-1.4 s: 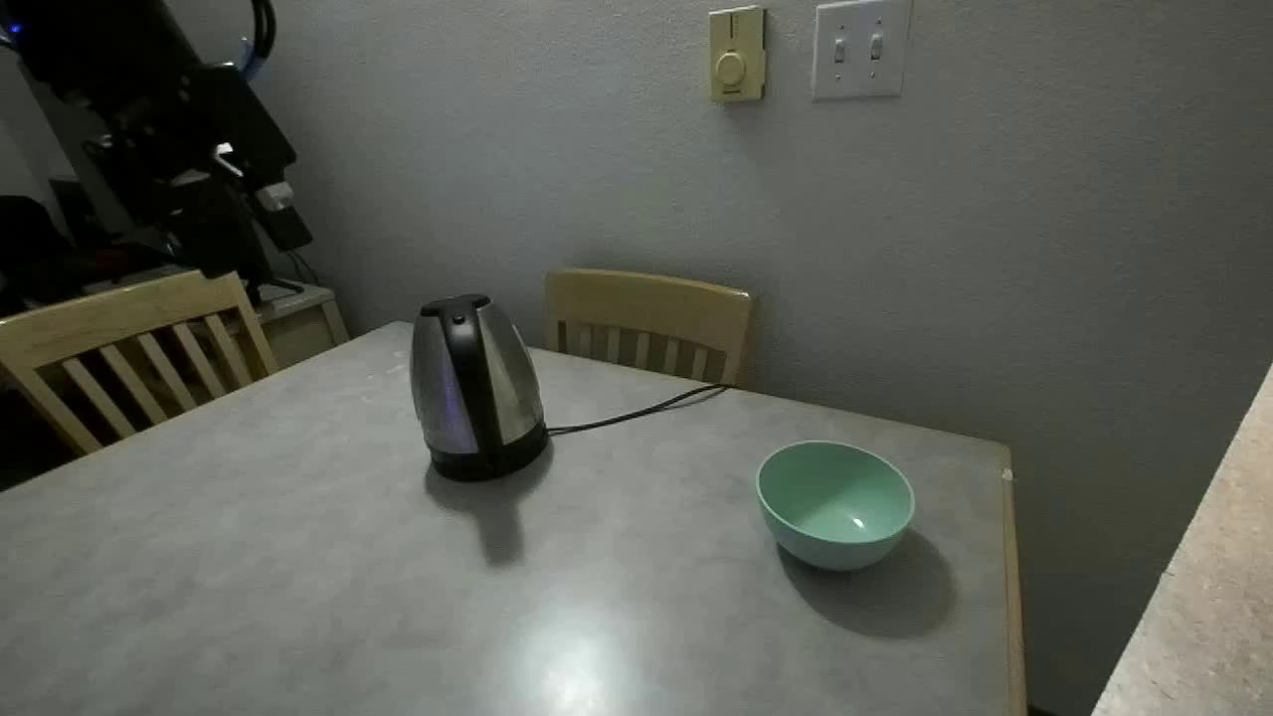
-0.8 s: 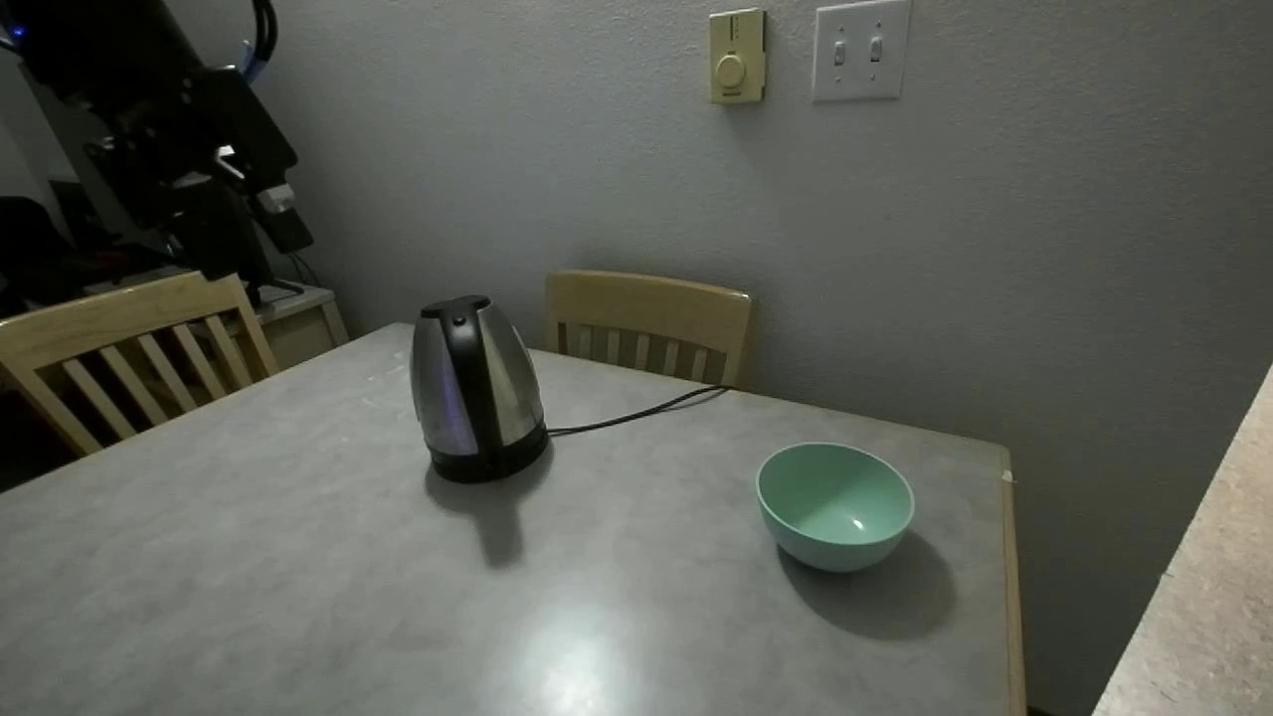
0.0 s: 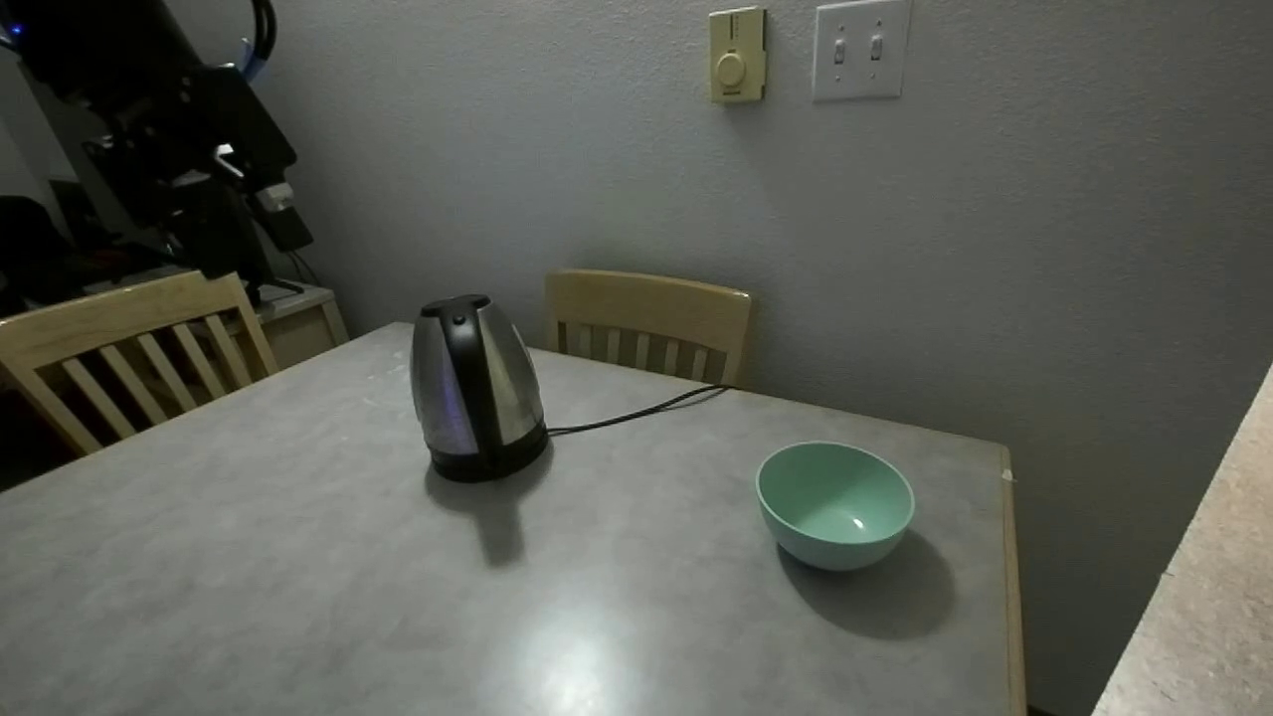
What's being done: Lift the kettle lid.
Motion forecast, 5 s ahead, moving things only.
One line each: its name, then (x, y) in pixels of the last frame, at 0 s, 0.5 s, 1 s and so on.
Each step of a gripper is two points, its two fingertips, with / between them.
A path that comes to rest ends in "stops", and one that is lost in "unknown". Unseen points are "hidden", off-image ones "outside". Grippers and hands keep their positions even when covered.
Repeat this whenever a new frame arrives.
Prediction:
gripper: (299, 244)/(227, 272) (299, 244)/(227, 272) (287, 243)/(238, 259) (328, 196)/(285, 202) (313, 216)/(272, 214) (351, 226)/(300, 216) (434, 239)/(380, 231) (454, 238)/(400, 229) (483, 280)/(448, 262) (468, 293)/(463, 290) (443, 298)/(443, 298)

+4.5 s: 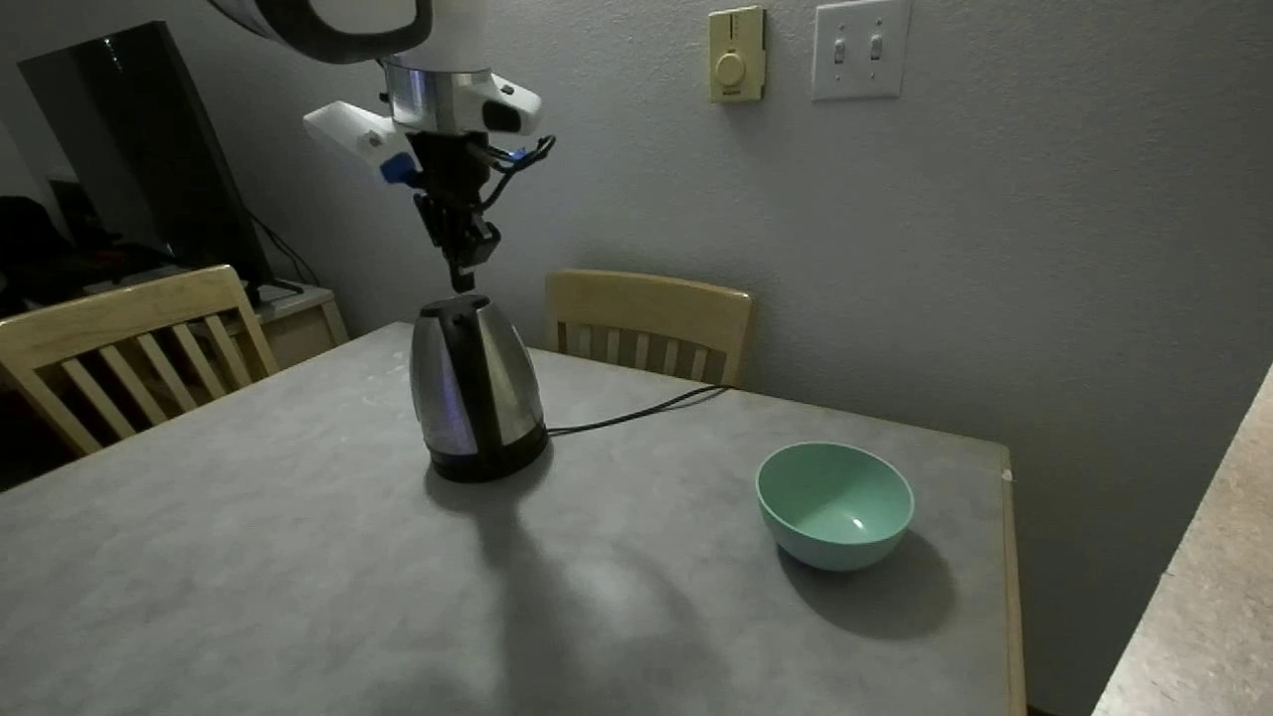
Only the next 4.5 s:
black kettle lid: (454, 304) (454, 304) (455, 300) (457, 299) (457, 296) (449, 276) stops
gripper: (466, 291)/(464, 289) (441, 299)/(441, 299) (446, 321)/(446, 321) (448, 314)/(448, 314) (452, 287)/(452, 287) (474, 309)/(474, 309) (474, 313)/(473, 313) (477, 281)/(477, 281) (461, 234)/(461, 234) (458, 237)/(451, 235)

